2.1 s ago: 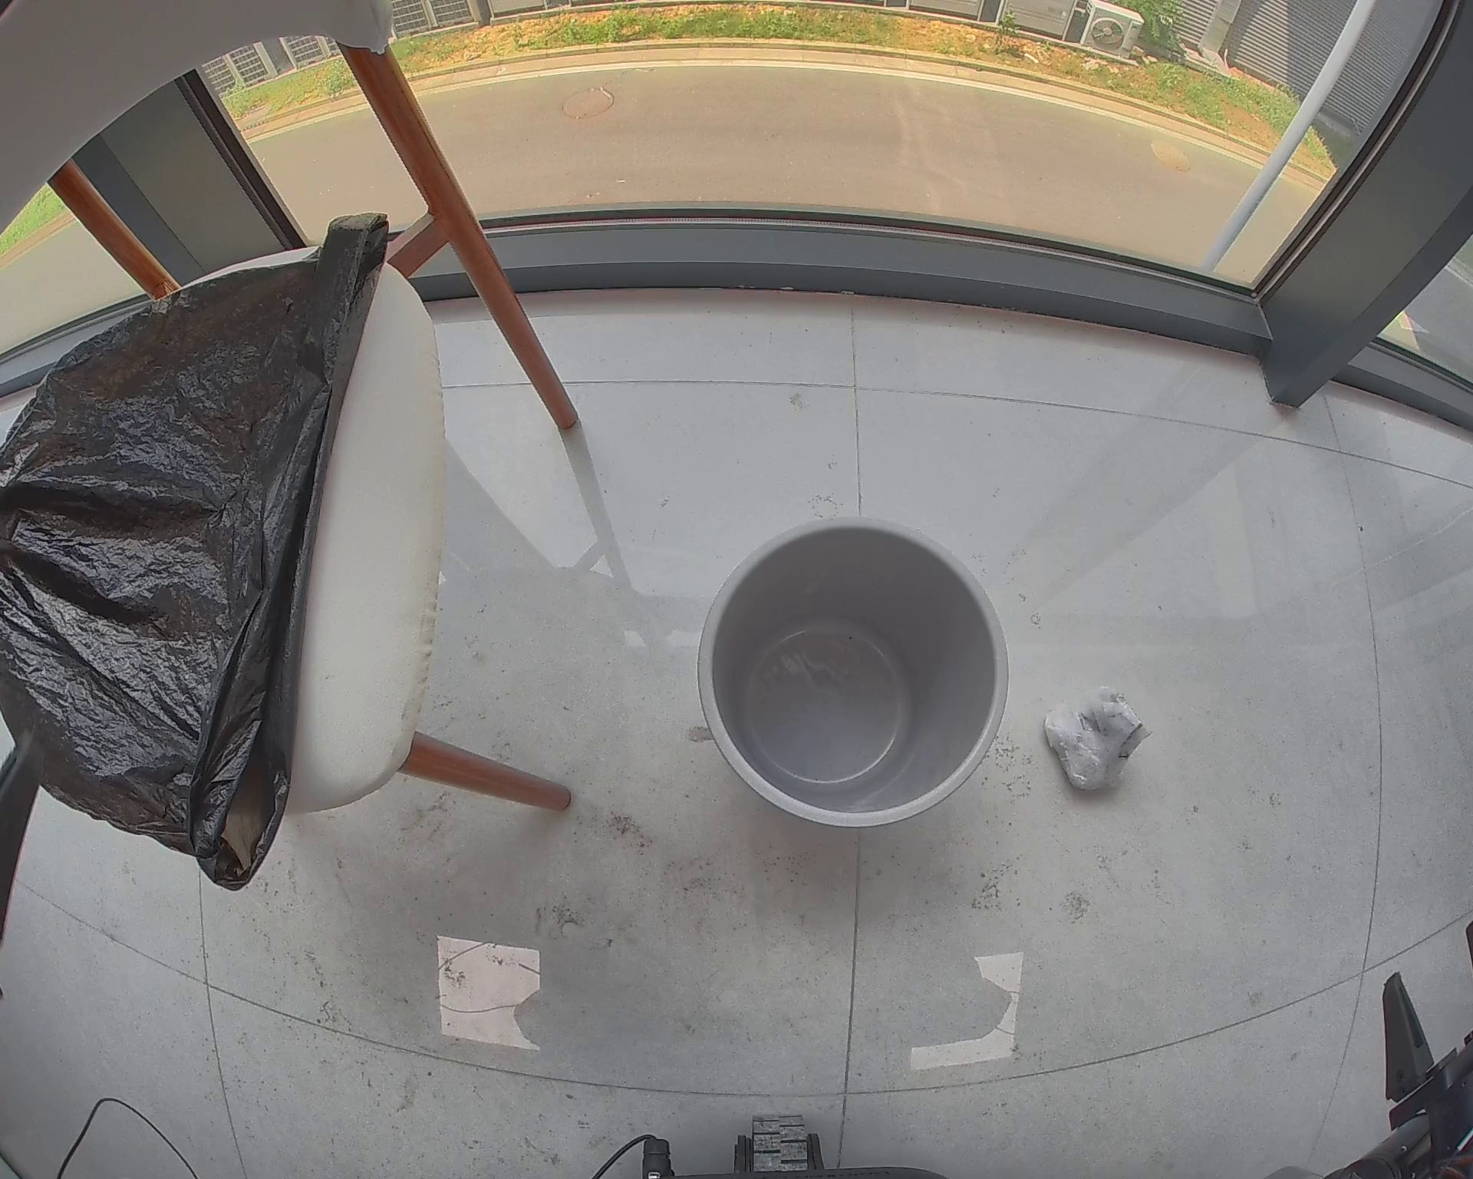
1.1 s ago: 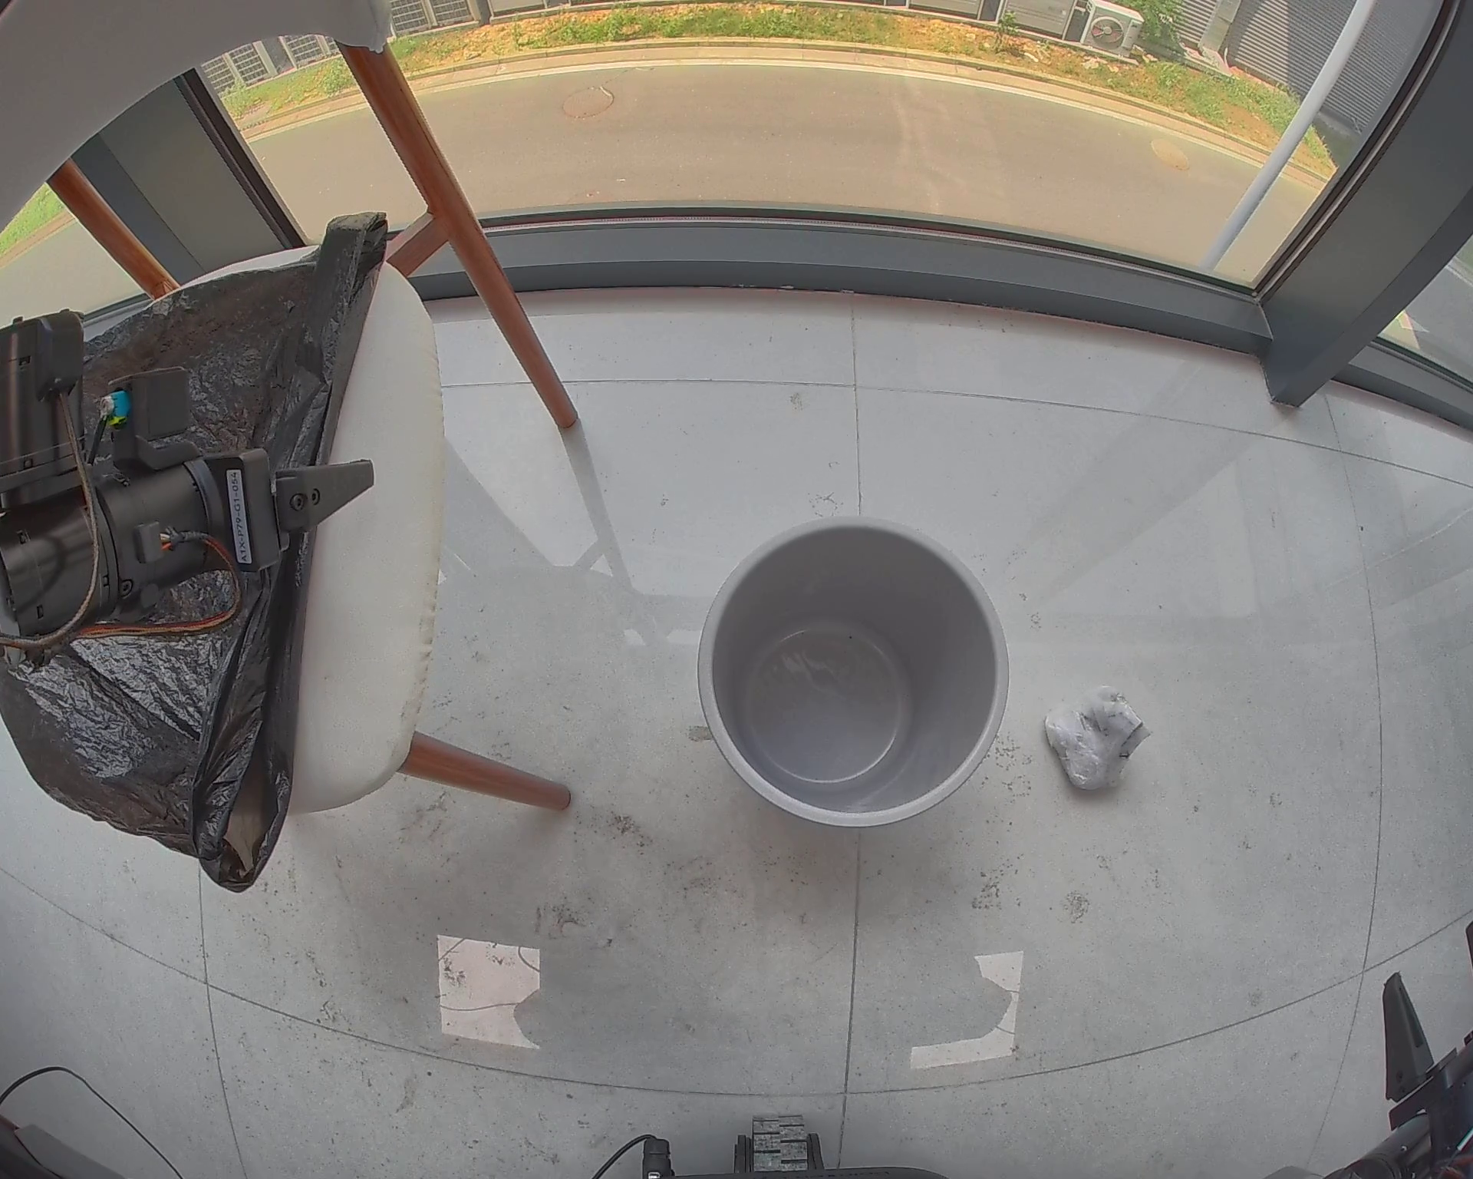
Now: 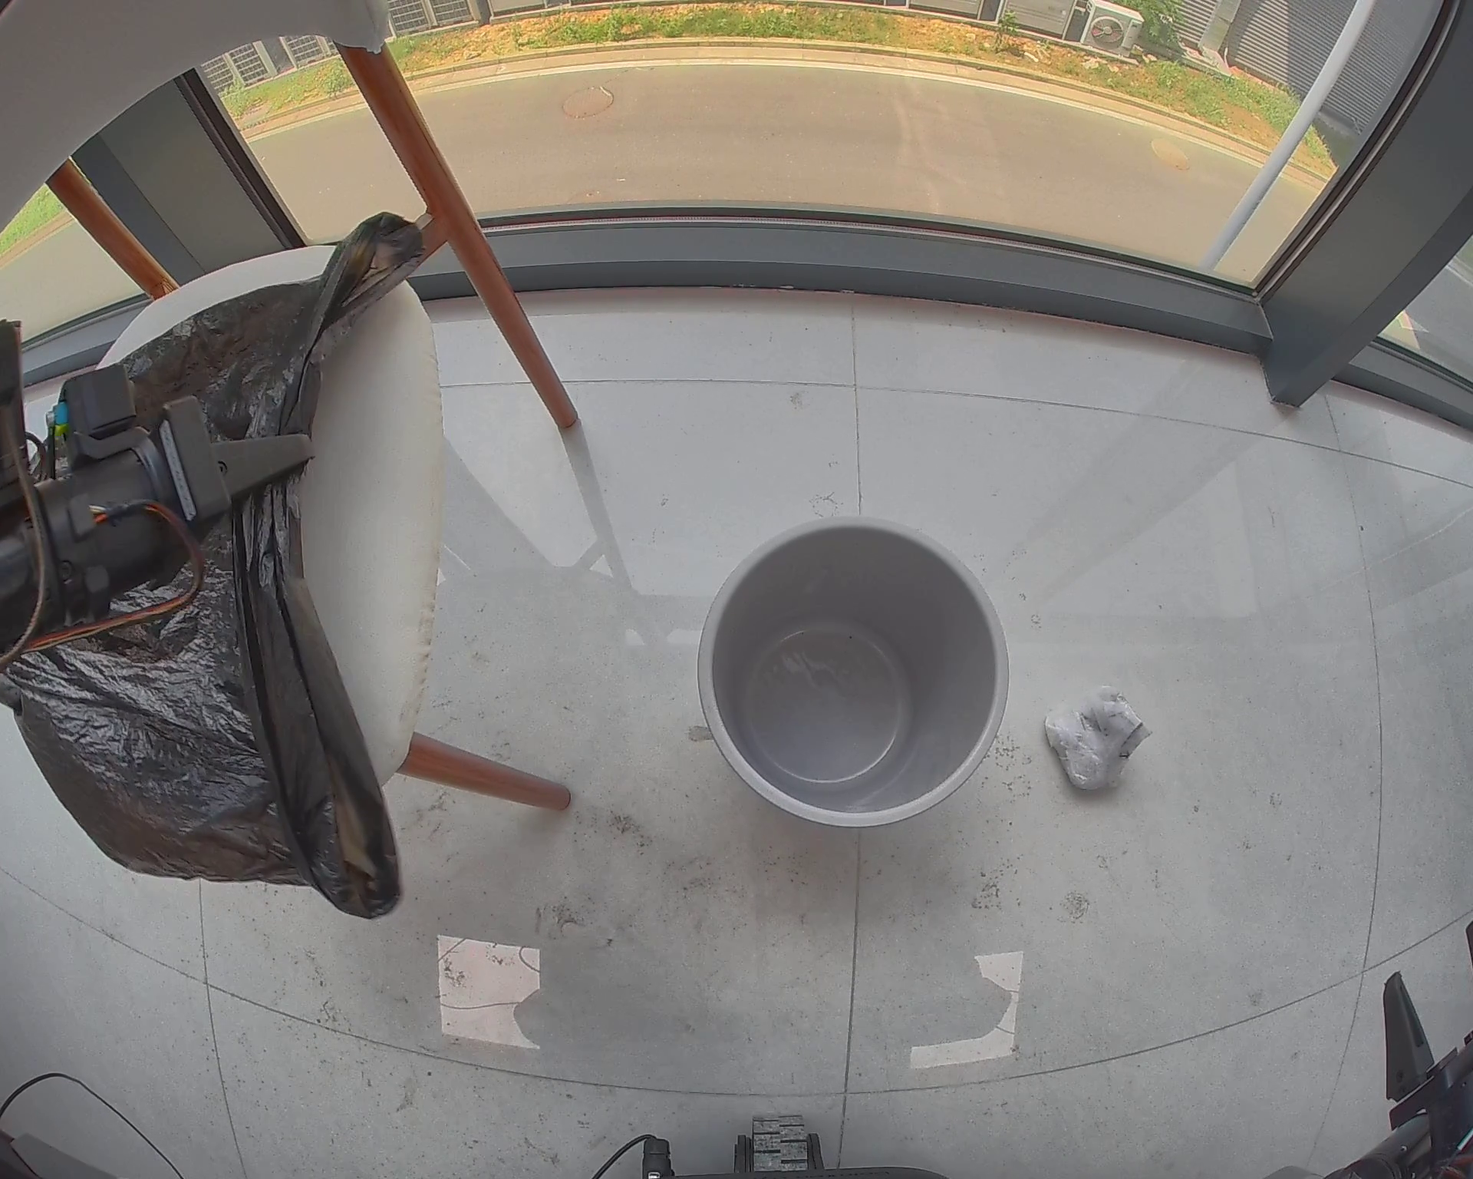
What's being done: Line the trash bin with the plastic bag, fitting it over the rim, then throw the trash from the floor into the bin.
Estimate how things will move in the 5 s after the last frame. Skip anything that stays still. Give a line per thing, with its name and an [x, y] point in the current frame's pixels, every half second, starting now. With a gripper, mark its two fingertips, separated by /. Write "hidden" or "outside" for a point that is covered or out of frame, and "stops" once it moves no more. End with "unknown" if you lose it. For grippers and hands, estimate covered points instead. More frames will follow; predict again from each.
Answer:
black plastic bag: [198, 589] [319, 581] [440, 573] [562, 564] [713, 622] [812, 642] [755, 652] [742, 677] [758, 682] [772, 677] [779, 677]
crumpled white paper: [1093, 739] [1071, 745] [1049, 750] [1027, 755] stops
white chair with wooden legs: [239, 442] [217, 448] [195, 453] [173, 458] stops
robot's left gripper: [302, 455]/[308, 449] [298, 396]/[299, 385] [499, 397]/[498, 384] [734, 410]/[738, 402] [946, 497]/[952, 490] [829, 549]/[834, 545] [709, 581]/[715, 581] [727, 661]/[737, 665] [783, 646]/[793, 651] [830, 636]/[842, 640] [854, 653]/[866, 657]
robot's right gripper: [1394, 977]/[1469, 931] [1395, 976]/[1469, 931] [1395, 976]/[1469, 931] [1394, 976]/[1469, 931] [1394, 976]/[1469, 931] [1395, 976]/[1469, 931] [1395, 976]/[1469, 931] [1416, 959]/outside [1445, 747]/[1466, 732] [1099, 590]/[1169, 653] [954, 478]/[1033, 566]

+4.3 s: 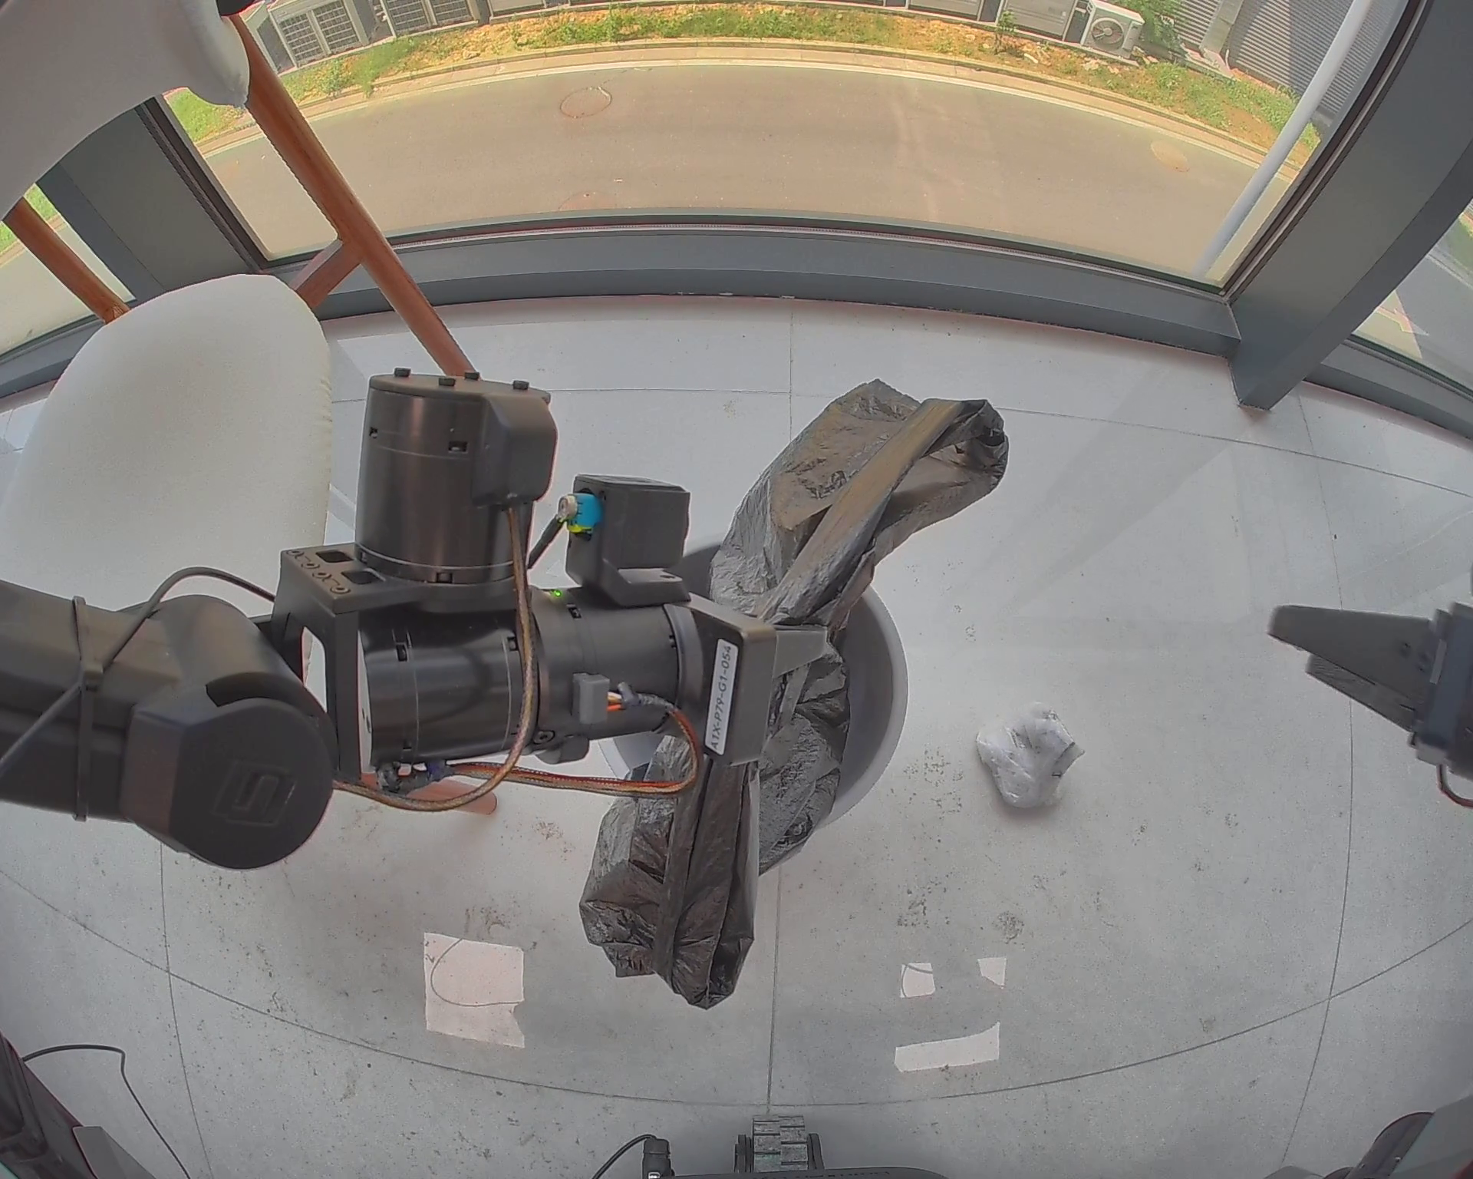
black plastic bag: [769, 677] [776, 677] [779, 677] [768, 686] [768, 689] [771, 694] [775, 700] [778, 707] [801, 679] [816, 677] [825, 681]
robot's left gripper: [809, 636]/[819, 640] [858, 644]/[869, 648] [838, 672]/[850, 676] [823, 656]/[835, 660] [825, 659]/[837, 662] [825, 657]/[837, 660] [839, 664]/[850, 668] [843, 666]/[854, 669] [837, 692]/[875, 705] [810, 714]/[945, 762] [832, 732]/[956, 775]
robot's right gripper: [1269, 626]/[1309, 669] [945, 516]/[1030, 596] [983, 453]/[1057, 545] [1000, 475]/[1078, 571] [986, 476]/[1061, 568] [947, 501]/[1025, 585] [866, 540]/[954, 615] [867, 557]/[901, 584] [872, 545]/[875, 547] [891, 586]/[895, 587] [897, 585]/[901, 586]

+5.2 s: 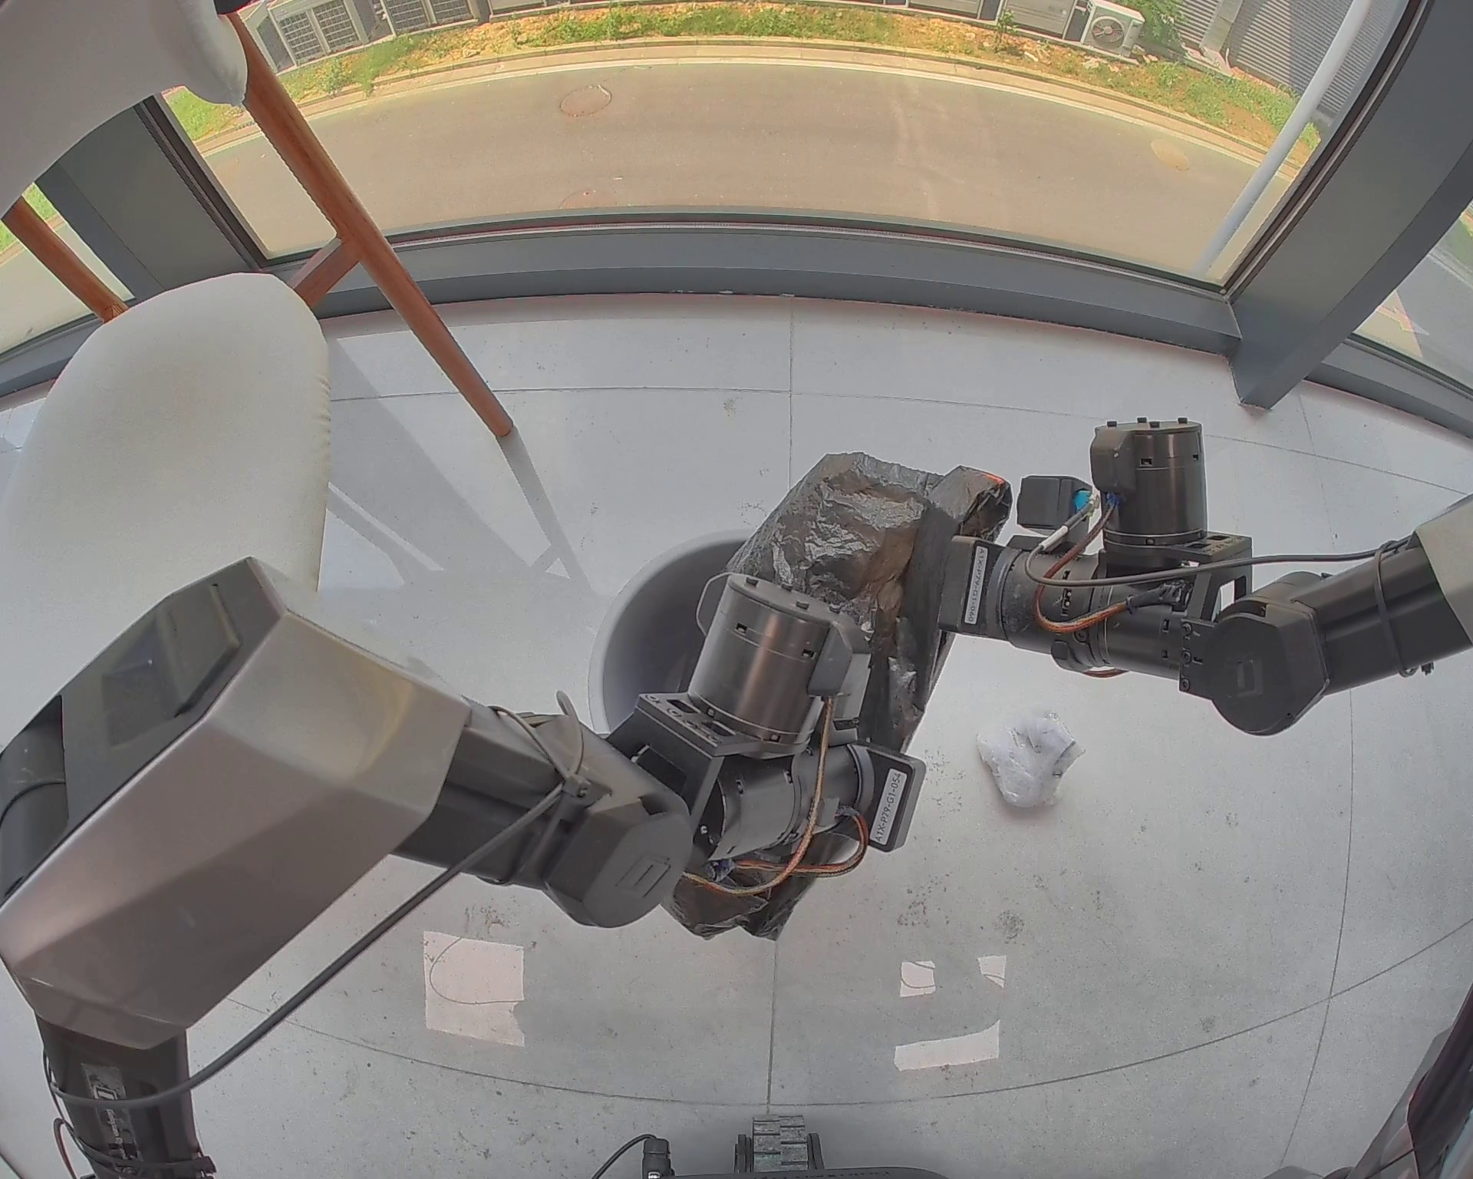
black plastic bag: [829, 679] [818, 671] [807, 663] [799, 659] [766, 663] [723, 682] [723, 688] stops
robot's left gripper: [865, 755]/[915, 772] [862, 726]/[870, 728] [739, 600]/[746, 600] [712, 573]/[720, 572] [659, 579]/[667, 578] [539, 618]/[545, 617] [477, 670]/[574, 660] [476, 700]/[582, 694] [447, 789]/[550, 791] [457, 778]/[558, 779] [571, 811]/[694, 849]
robot's right gripper: [899, 580]/[903, 581] [931, 583]/[935, 584] [963, 580]/[966, 581] [949, 564]/[966, 563] [966, 634]/[1041, 624] [1102, 628]/[1162, 625] [1229, 630]/[1266, 632] [1286, 699]/[1317, 690] [1321, 685]/[1348, 680] [1328, 689]/[1354, 683] [1310, 733]/[1340, 721]

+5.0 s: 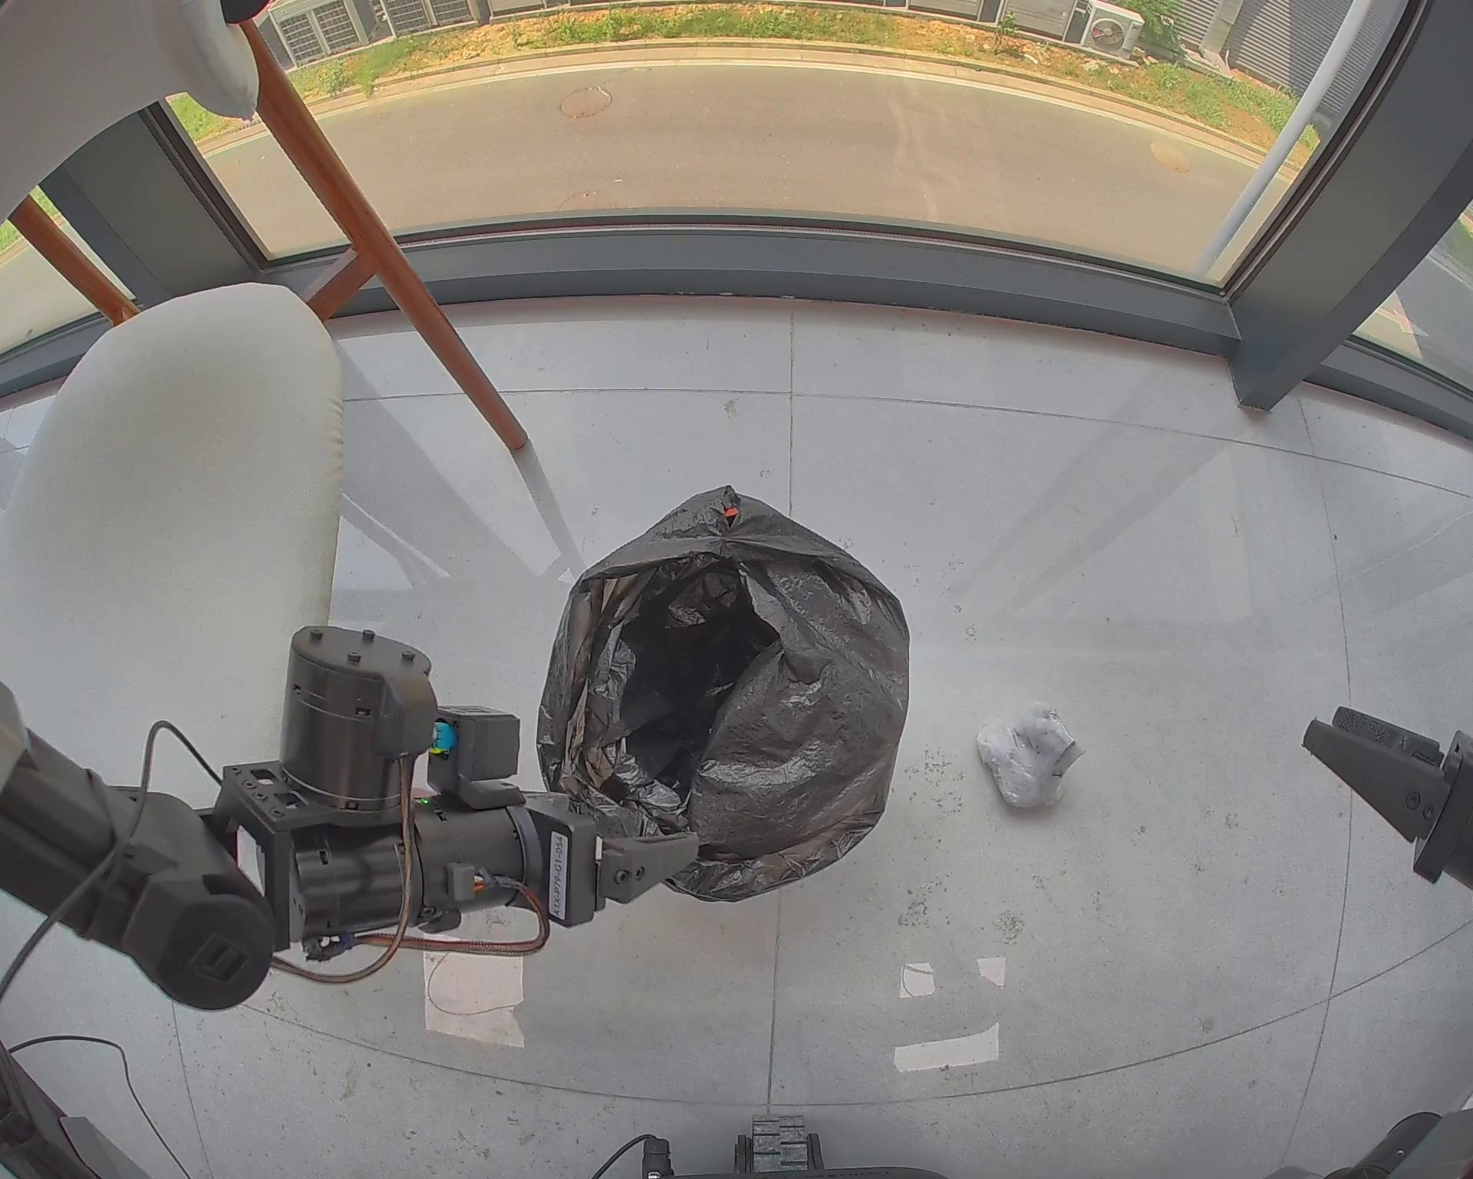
crumpled white paper: [1027, 755] [1027, 755] [1027, 755] [1027, 755] [1027, 755] [1027, 755] [1027, 755] [1029, 754] [1034, 750] [1070, 674] [1052, 571]
robot's left gripper: [571, 811]/[694, 849] [467, 712]/[599, 747] [78, 695]/[146, 664] [24, 910]/[91, 926] [54, 965]/[148, 1017] [77, 987]/[183, 1049] [86, 995]/[198, 1062] stops
robot's right gripper: [1310, 733]/[1340, 721] [1315, 852]/[1358, 805] [1357, 993]/[1415, 901] [1471, 827]/outside [1298, 604]/[1363, 607] [1136, 635]/[1214, 638] [1065, 719]/[1138, 717] [1022, 738]/[1094, 733] [1034, 725]/[1043, 724] [1088, 634]/[1095, 634] [1044, 506]/[1051, 508]

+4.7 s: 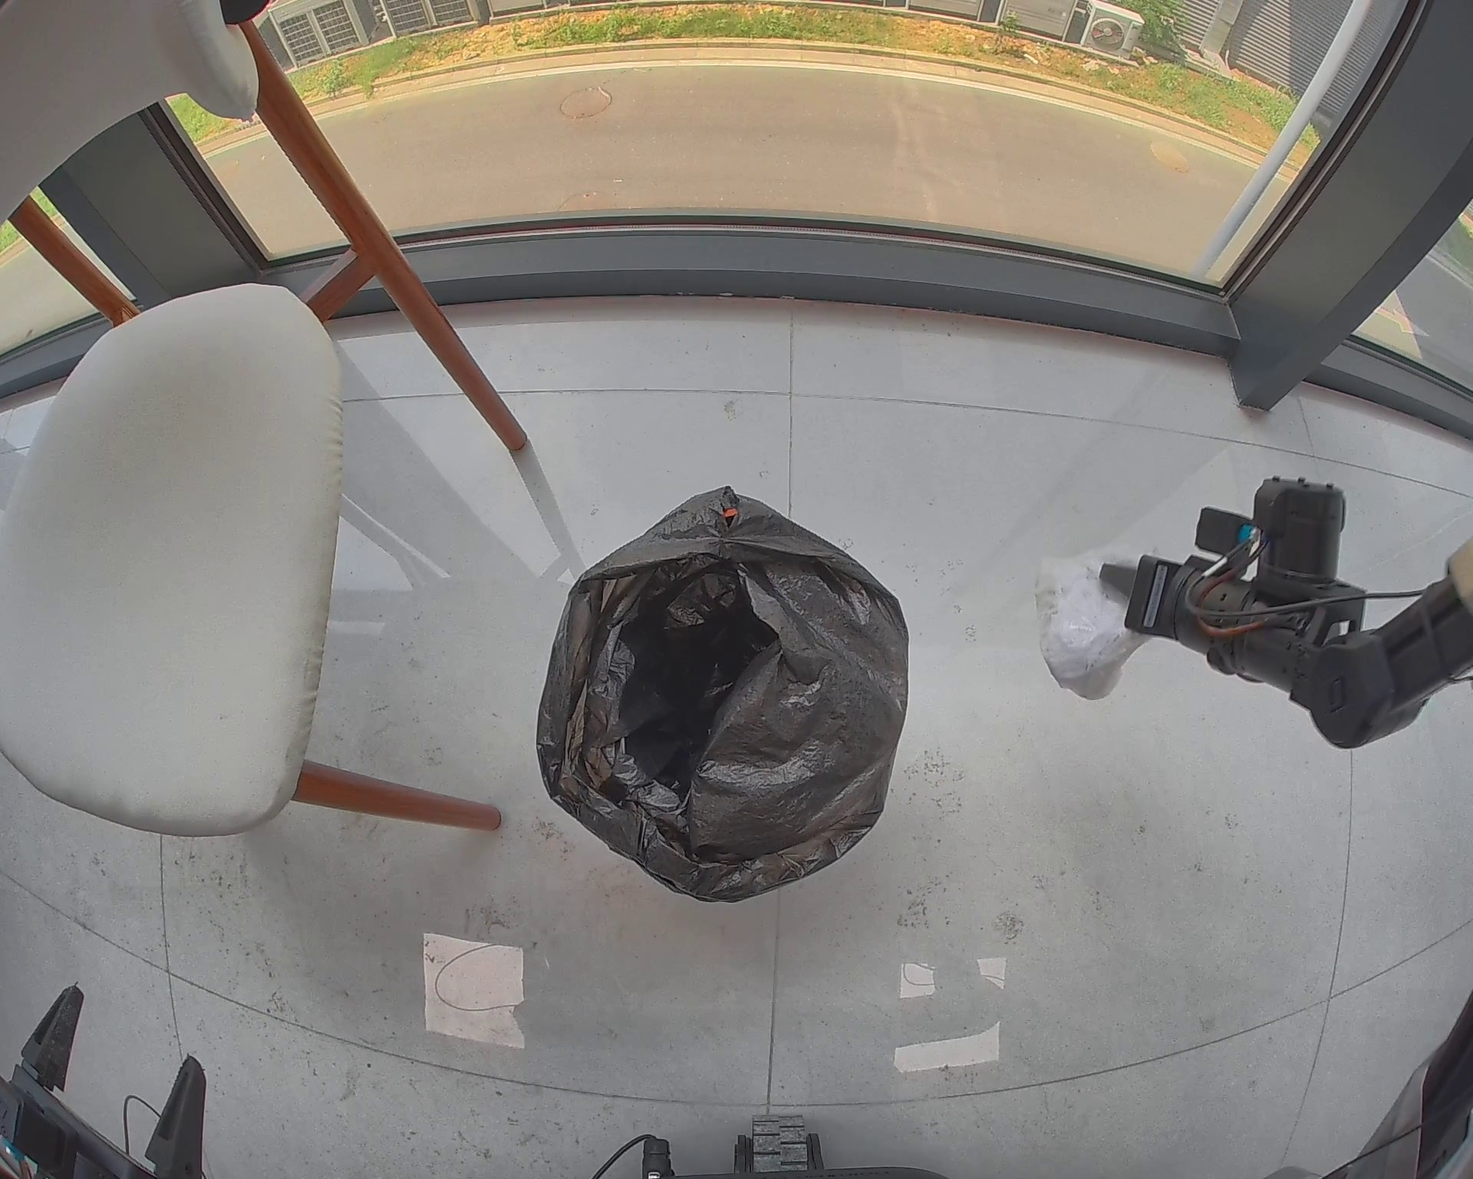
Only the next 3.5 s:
crumpled white paper: [1093, 624] [1025, 535] [957, 446] [832, 564] [720, 700] stops
robot's right gripper: [1103, 573]/[1110, 574] [1031, 464]/[1038, 467] [1004, 204]/[1018, 233] [942, 176]/[1038, 296] [1250, 622]/[1337, 624] [1418, 872]/outside [1353, 1016]/[1425, 942] [1391, 979]/[1469, 931]

